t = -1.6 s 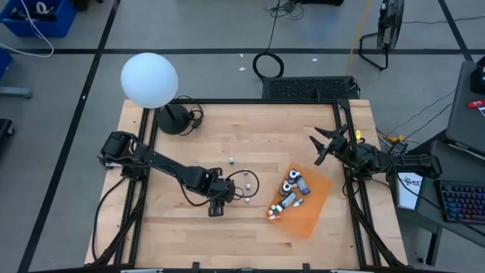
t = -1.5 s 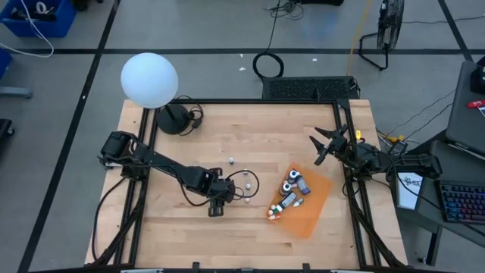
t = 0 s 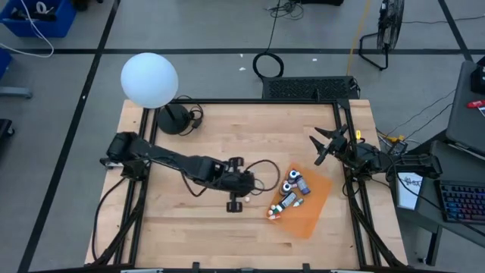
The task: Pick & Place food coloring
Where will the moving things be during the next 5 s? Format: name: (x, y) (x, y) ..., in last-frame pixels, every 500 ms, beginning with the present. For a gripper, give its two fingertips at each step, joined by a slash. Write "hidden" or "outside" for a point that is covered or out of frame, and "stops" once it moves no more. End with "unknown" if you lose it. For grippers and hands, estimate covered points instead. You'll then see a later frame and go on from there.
small orange food coloring bottle: (247, 199) hidden (247, 199) (247, 199) (247, 199) (247, 199) hidden hidden (248, 212) stops
robot's left gripper: (250, 185)/(250, 188) (277, 201)/(276, 204) (280, 199)/(279, 202) (278, 202)/(277, 205) (280, 199)/(277, 208) (265, 191)/(262, 203) (246, 197)/(244, 208) (244, 196)/(241, 206) (252, 187)/(250, 198) (249, 182)/(248, 192) (250, 182)/(248, 192)

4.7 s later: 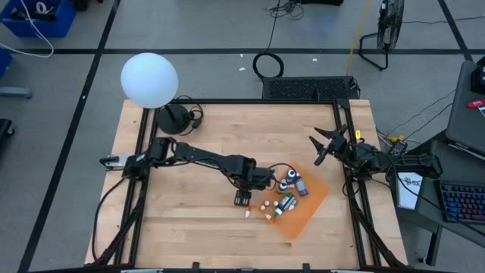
robot's left gripper: (249, 182)/(247, 193) (250, 182)/(248, 192) (250, 185)/(249, 190) (249, 181)/(249, 184) (271, 185)/(270, 188) (279, 194)/(278, 197) (273, 196)/(272, 199) (272, 195)/(271, 199) (275, 194)/(275, 200) (262, 178)/(261, 184) (236, 153)/(238, 162)

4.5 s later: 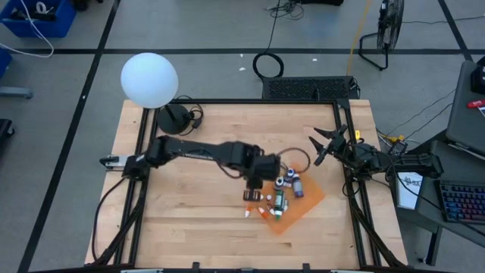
robot's left gripper: (262, 178)/(261, 184) (236, 153)/(238, 162) (229, 150)/(233, 158) (232, 156)/(235, 165) (232, 156)/(235, 164) (232, 156)/(234, 162) (232, 158)/(233, 161) (245, 164)/(245, 167) (267, 185)/(267, 188) (269, 188)/(268, 191) (270, 189)/(269, 195)

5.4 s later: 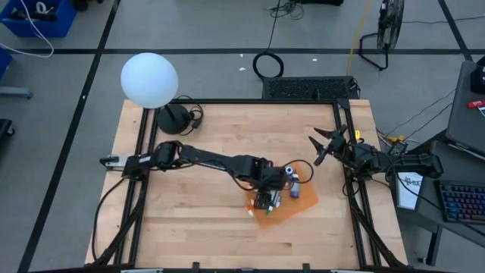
small blue food coloring bottle: hidden hidden hidden (246, 172) (246, 172) (246, 172) hidden (254, 178) (256, 178) stops
robot's left gripper: (272, 184)/(271, 196) (247, 164)/(248, 177) (240, 161)/(241, 172) (241, 164)/(242, 176) (245, 165)/(246, 177) (245, 168)/(246, 179) (247, 173)/(247, 177) (245, 166)/(245, 166) (251, 173)/(251, 175) (252, 174)/(252, 184) (253, 178)/(253, 184)

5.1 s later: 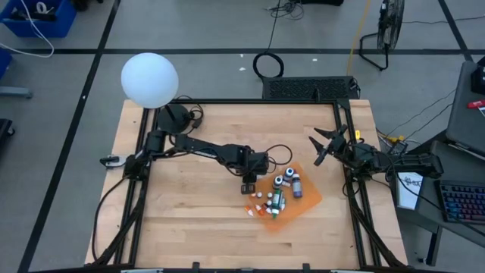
small blue food coloring bottle: (258, 177) hidden (269, 165) (274, 154) (277, 151) (277, 149) (275, 146) (275, 152) stops
robot's left gripper: (252, 179)/(252, 182) (248, 165)/(248, 167) (268, 163)/(268, 166) (281, 156)/(280, 158) (280, 151)/(279, 154) (279, 149)/(279, 152) (277, 148)/(277, 151) (276, 153)/(276, 156) stops
robot's right gripper: (309, 135)/(314, 129) (309, 135)/(314, 129) (310, 134)/(315, 128) (310, 135)/(313, 130) (307, 137)/(309, 132) (287, 157)/(288, 150) (275, 153)/(278, 144) (276, 150)/(279, 142) (276, 152)/(279, 144) stops

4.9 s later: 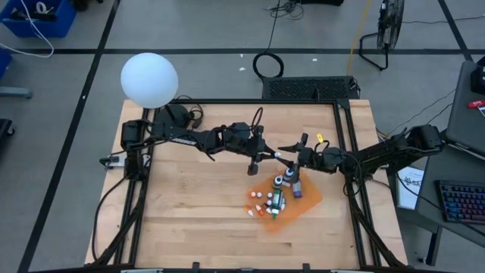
small blue food coloring bottle: (275, 155) (275, 155) (270, 162) (280, 180) (272, 195) (267, 203) (267, 202) (267, 201) (268, 200) stops
robot's left gripper: (277, 154)/(277, 156) (277, 154)/(276, 157) (276, 154)/(275, 164) (262, 167)/(256, 179) (260, 164)/(255, 176) (259, 163)/(254, 175) (255, 166)/(251, 177) (244, 183)/(239, 194) (246, 207)/(239, 217) (251, 204)/(244, 214) (253, 199)/(247, 209)
robot's right gripper: (275, 155)/(278, 147) (275, 155)/(276, 153) (271, 162)/(272, 160) (281, 180)/(281, 177) (290, 194)/(291, 192) (283, 195)/(283, 193) (282, 198)/(284, 190) (280, 200)/(280, 191) stops

